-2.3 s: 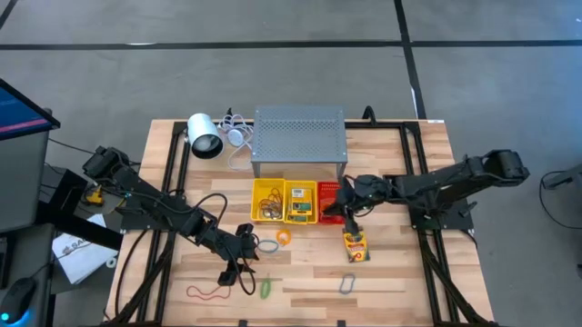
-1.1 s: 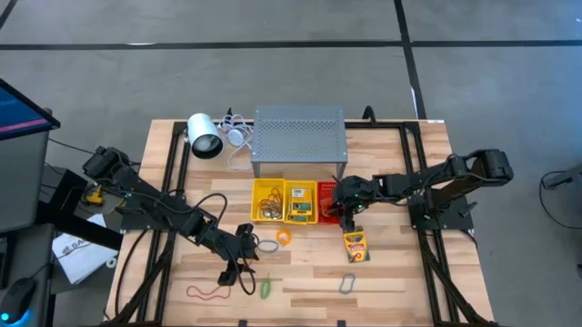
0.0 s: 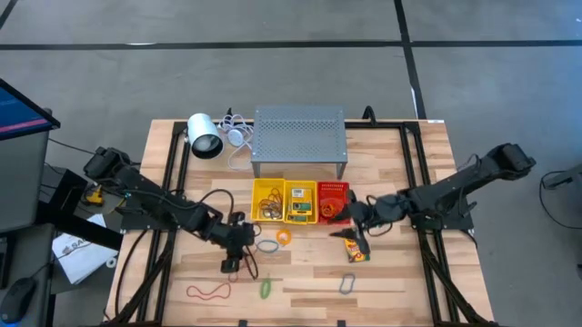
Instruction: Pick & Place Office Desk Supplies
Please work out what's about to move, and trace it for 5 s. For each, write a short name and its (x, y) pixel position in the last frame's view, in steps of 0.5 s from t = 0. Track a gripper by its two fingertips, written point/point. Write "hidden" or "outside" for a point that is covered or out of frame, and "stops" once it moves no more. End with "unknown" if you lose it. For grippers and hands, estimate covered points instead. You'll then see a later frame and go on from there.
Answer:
thin orange-red rubber band: (242, 267) (242, 267) (242, 267) (242, 267) (242, 267) (242, 267) (242, 267) (242, 267) (242, 263) (245, 247) (249, 221)
robot's left gripper: (249, 244)/(248, 255) (248, 242)/(248, 253) (249, 243)/(249, 253) (249, 242)/(249, 252) (249, 242)/(249, 251) (249, 243)/(249, 249) (249, 242)/(249, 248) (249, 244)/(249, 244) (248, 240)/(248, 240) (248, 233)/(248, 233) (254, 216)/(254, 216)
robot's right gripper: (329, 234)/(327, 223) (331, 250)/(329, 237) stops

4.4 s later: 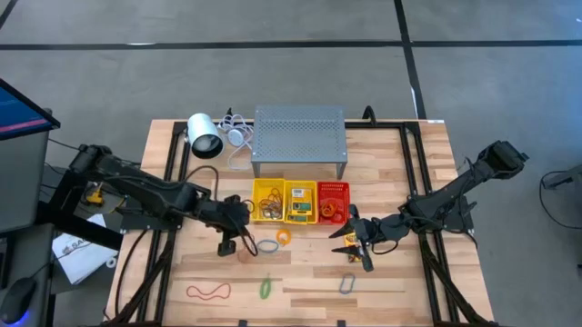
thin orange-red rubber band: (244, 252) (248, 226) (252, 205) (256, 201) (262, 200) (268, 205) stops
robot's left gripper: (248, 234)/(248, 234) (253, 221)/(253, 221) (253, 198)/(253, 198) (256, 195)/(256, 195) (261, 191)/(261, 191) (269, 199)/(269, 199) (268, 201)/(268, 201) (264, 195)/(264, 195) (266, 193)/(268, 200) (267, 187)/(268, 198) (259, 214)/(255, 226)
robot's right gripper: (332, 251)/(329, 238) (331, 251)/(329, 238) (331, 250)/(329, 238) (331, 250)/(329, 238) (331, 249)/(328, 237) (330, 247)/(328, 235) (330, 247)/(328, 235) (330, 247)/(328, 235) (330, 247)/(328, 235) (330, 247)/(328, 235) (326, 240)/(323, 227)

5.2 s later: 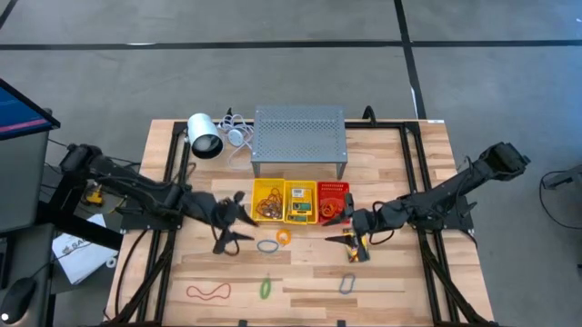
robot's left gripper: (259, 227)/(255, 239) (235, 249)/(230, 259) (229, 277)/(223, 287) (226, 278)/(219, 289) (230, 284)/(223, 295) (232, 282)/(225, 293) (231, 282)/(225, 293) (230, 282)/(224, 292) (229, 283)/(225, 289) (227, 285)/(226, 287) (228, 284)/(228, 284)
robot's right gripper: (325, 239)/(322, 227) (324, 239)/(322, 226) (308, 250)/(305, 238) (290, 274)/(287, 261) stops

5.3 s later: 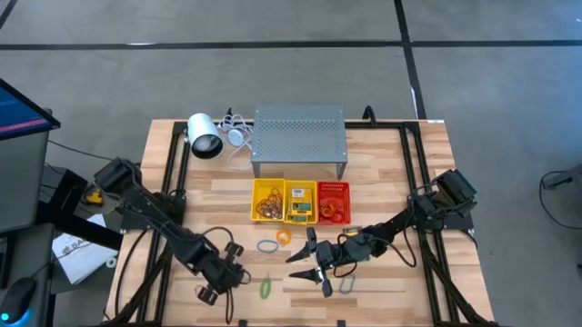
long red rubber band: (216, 290) (234, 279) (243, 269) (237, 253) (246, 229) (259, 216) (263, 214) (264, 211) (263, 210) (262, 211) (259, 215)
robot's left gripper: (233, 282)/(233, 282) (242, 272)/(242, 272) (245, 262)/(245, 262) (237, 243)/(237, 243) (247, 219)/(247, 219) (259, 209)/(259, 209) (265, 207)/(265, 207) (267, 201)/(267, 201) (267, 201)/(267, 201) (267, 202)/(267, 202) (263, 193)/(260, 203)
robot's right gripper: (289, 275)/(286, 262) (289, 275)/(286, 262) (289, 275)/(286, 262) (289, 275)/(286, 262) (290, 277)/(287, 264) (281, 251)/(280, 239) (272, 229)/(272, 217) (266, 217)/(267, 206) (255, 222)/(255, 218) (255, 222)/(255, 221) (255, 217)/(255, 217)

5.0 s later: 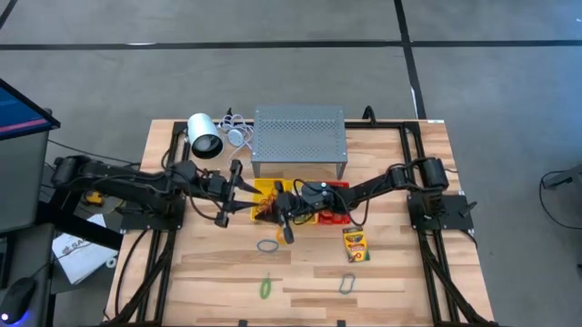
long red rubber band: (259, 215) (262, 209) (264, 204) (265, 206) (266, 208) (268, 207) (268, 205) stops
robot's left gripper: (263, 193)/(260, 203) (254, 190)/(251, 204) (254, 198)/(250, 212) (252, 204)/(248, 218) (252, 204)/(248, 218) (252, 204)/(248, 217) (253, 204)/(248, 218) (253, 204)/(248, 218) (253, 204)/(248, 218) (252, 205)/(248, 219) (250, 211)/(245, 225)
robot's right gripper: (255, 217)/(255, 217) (259, 201)/(259, 201) (262, 195)/(262, 195) (262, 197)/(262, 197) (265, 200)/(265, 200) (259, 208)/(259, 208) (263, 207)/(263, 207) (263, 210)/(263, 202) (264, 207)/(265, 194) (268, 211)/(266, 196) (286, 232)/(280, 214)

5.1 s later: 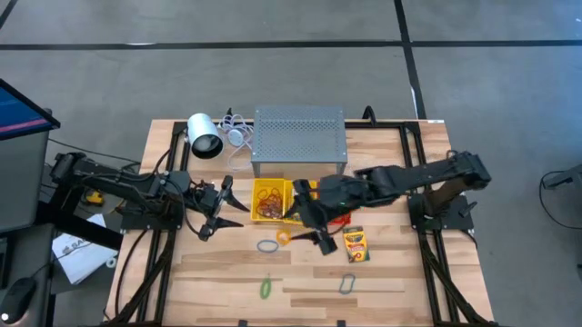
robot's left gripper: (250, 212)/(245, 225) (250, 212)/(245, 225) (263, 219)/(258, 232) (273, 237)/(269, 250) (270, 251)/(266, 263) (266, 251)/(263, 263) (263, 248)/(261, 260) (263, 249)/(261, 260) (262, 251)/(260, 260) (262, 250)/(260, 259) (261, 251)/(261, 255)
robot's right gripper: (289, 237)/(282, 218) (319, 240)/(311, 220) (332, 256)/(325, 239) (331, 259)/(326, 243) (331, 259)/(325, 242) (333, 262)/(327, 246) stops

